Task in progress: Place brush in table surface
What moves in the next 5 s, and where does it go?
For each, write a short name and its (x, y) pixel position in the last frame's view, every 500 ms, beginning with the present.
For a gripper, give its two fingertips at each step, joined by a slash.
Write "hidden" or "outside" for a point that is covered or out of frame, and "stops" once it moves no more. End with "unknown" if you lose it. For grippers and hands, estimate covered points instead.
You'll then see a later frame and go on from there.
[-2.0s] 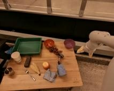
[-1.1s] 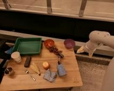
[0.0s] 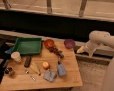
robot's right gripper: (79, 52)/(91, 57) (78, 53)/(90, 57) (68, 54)/(80, 57) (60, 54)/(70, 57) (59, 55)/(68, 58) (56, 56)/(67, 58) (59, 54)/(69, 57) (58, 56)/(68, 58) (58, 56)/(68, 59) (58, 56)/(68, 59) (56, 57)/(66, 60)

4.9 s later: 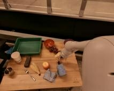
black-handled brush: (60, 64) (60, 64) (60, 64) (60, 64) (59, 64) (58, 63) (58, 61) (60, 57) (61, 57) (61, 60) (60, 63)
blue sponge: (61, 70) (61, 70) (61, 70) (61, 70) (61, 71) (58, 71) (56, 72) stops
gray-blue cloth: (50, 76) (50, 76) (50, 76) (50, 76) (50, 76) (48, 76) (48, 77) stops
robot's right gripper: (56, 57)/(66, 60) (55, 58)/(65, 61) (53, 60)/(63, 62) (53, 61)/(62, 63) (56, 62)/(60, 63) (57, 62)/(58, 62) (58, 60)/(59, 60) (60, 55)/(61, 55) (62, 53)/(62, 53) (62, 57)/(62, 58) (58, 60)/(62, 62)

